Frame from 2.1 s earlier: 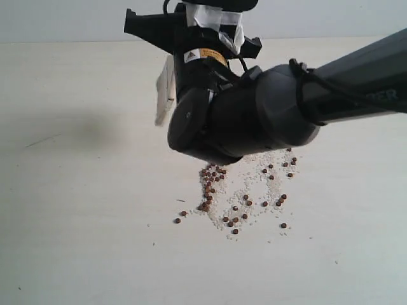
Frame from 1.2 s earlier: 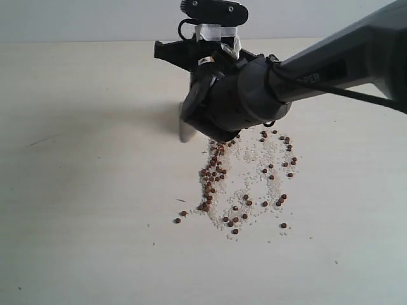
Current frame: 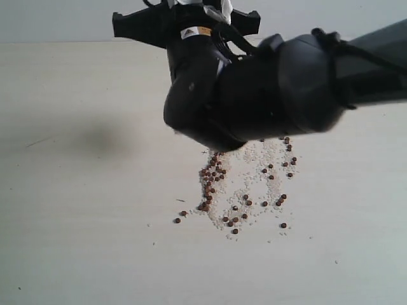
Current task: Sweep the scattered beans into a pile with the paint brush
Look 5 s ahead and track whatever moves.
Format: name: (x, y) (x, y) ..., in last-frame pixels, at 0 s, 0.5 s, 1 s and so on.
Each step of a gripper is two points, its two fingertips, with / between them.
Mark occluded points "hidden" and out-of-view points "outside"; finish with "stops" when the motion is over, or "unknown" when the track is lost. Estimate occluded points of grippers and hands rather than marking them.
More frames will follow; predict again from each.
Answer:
wide paint brush with wooden handle: hidden (145, 175) (157, 210) (205, 184) (232, 168) (216, 137) (177, 146) (231, 139) (286, 131) (340, 124) (316, 129)
brown beans mixed with white grains: (242, 175) (242, 175) (242, 175) (245, 174) (250, 172) stops
robot's right gripper: outside (142, 92)/(149, 91) (153, 134)/(160, 132) (201, 112)/(208, 110) (223, 100)/(230, 98) (207, 68)/(215, 66) (187, 70)/(194, 71) (219, 70)/(226, 69) (213, 13)/(222, 12) (344, 27)/(355, 26) (360, 57)/(369, 56)

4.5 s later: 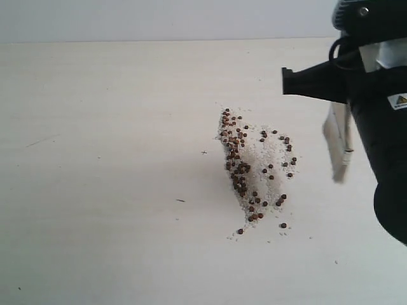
wide paint brush with wooden handle: (340, 124) (316, 129) (291, 133) (264, 127) (308, 81) (346, 98) (287, 98) (276, 89) (271, 60) (254, 45) (247, 57)
robot's right gripper: (344, 27)/(355, 26) (360, 57)/(369, 56) (299, 65)/(306, 65) (270, 59)/(277, 59) (306, 4)/(314, 3) (333, 38)/(340, 37) (288, 38)/(294, 39) (288, 27)/(293, 28) outside outside (216, 4)/(217, 1)

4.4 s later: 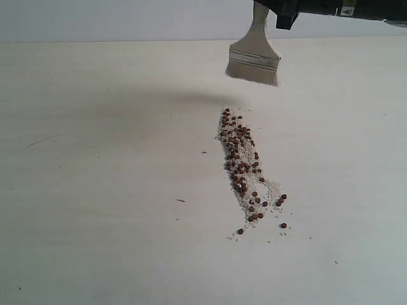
wide paint brush with wooden handle: (256, 43) (248, 54) (241, 65) (235, 75) (238, 75) (244, 72) (262, 53) (283, 128) (285, 190) (253, 170) (241, 146)
brown beans mixed with white grains: (245, 169) (245, 169) (245, 169) (245, 169) (245, 171) (244, 173) (244, 173) (244, 173) (244, 172) (244, 166) (241, 158)
robot's right gripper: outside outside (211, 16)/(212, 13) (212, 27)/(214, 26) (213, 32)/(215, 32) (218, 11)/(219, 10) outside (250, 70)/(251, 66) (255, 147)/(256, 140) (219, 131)/(219, 126) (206, 92)/(207, 88)

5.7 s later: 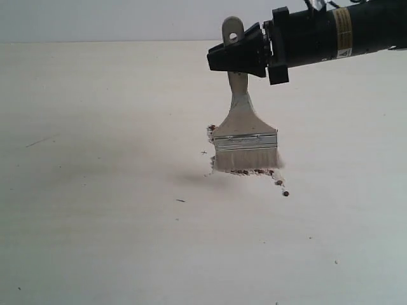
wide paint brush with wooden handle: (244, 113) (262, 145) (278, 156) (270, 142) (263, 128) (264, 113) (235, 130) (227, 109) (218, 89) (211, 85) (212, 99)
brown beans mixed with white grains: (240, 153) (240, 153) (240, 153) (239, 152) (238, 151) (238, 151) (238, 150) (238, 142) stops
robot's right gripper: (208, 60)/(208, 56) (217, 88)/(217, 85) (238, 106)/(239, 103) (236, 97)/(236, 94) (231, 81)/(232, 78) (237, 51)/(238, 50) (205, 81)/(206, 77) (202, 56)/(204, 53) outside (232, 19)/(238, 21) (229, 40)/(235, 42)

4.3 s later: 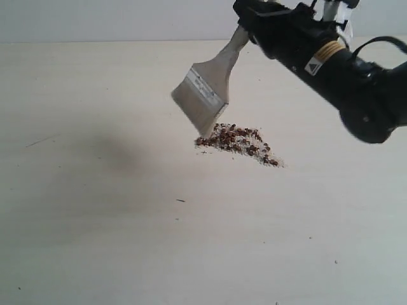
wide paint brush with wooden handle: (211, 79) (212, 94) (212, 108) (207, 108) hidden (299, 130) (272, 128) hidden hidden (259, 129) (273, 115)
robot's right gripper: (235, 2)/(240, 4) (226, 20)/(232, 23) (239, 53)/(245, 54) (228, 32)/(235, 34) outside (319, 43)/(327, 43) (275, 58)/(282, 58) (258, 50)/(264, 50) (271, 35)/(278, 35) (273, 56)/(280, 56) (274, 52)/(281, 53)

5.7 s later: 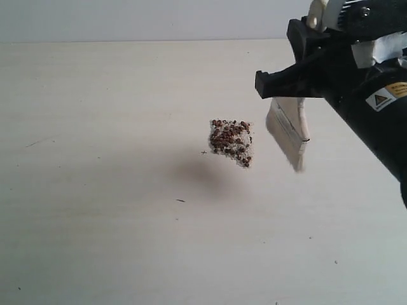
wide paint brush with wooden handle: (293, 105) (330, 108) (323, 116) (288, 127) (272, 125) (266, 121) (301, 109) (296, 149) (294, 151) (294, 153) (294, 155)
robot's right gripper: (293, 25)/(301, 23) (274, 48)/(281, 44) (269, 53)/(273, 48) (249, 66)/(250, 62) (241, 78)/(242, 75) (239, 69)/(241, 67) (264, 42)/(266, 43) (268, 91)/(272, 93) (275, 90)/(283, 95) (286, 85)/(300, 91) (360, 57)/(361, 57)

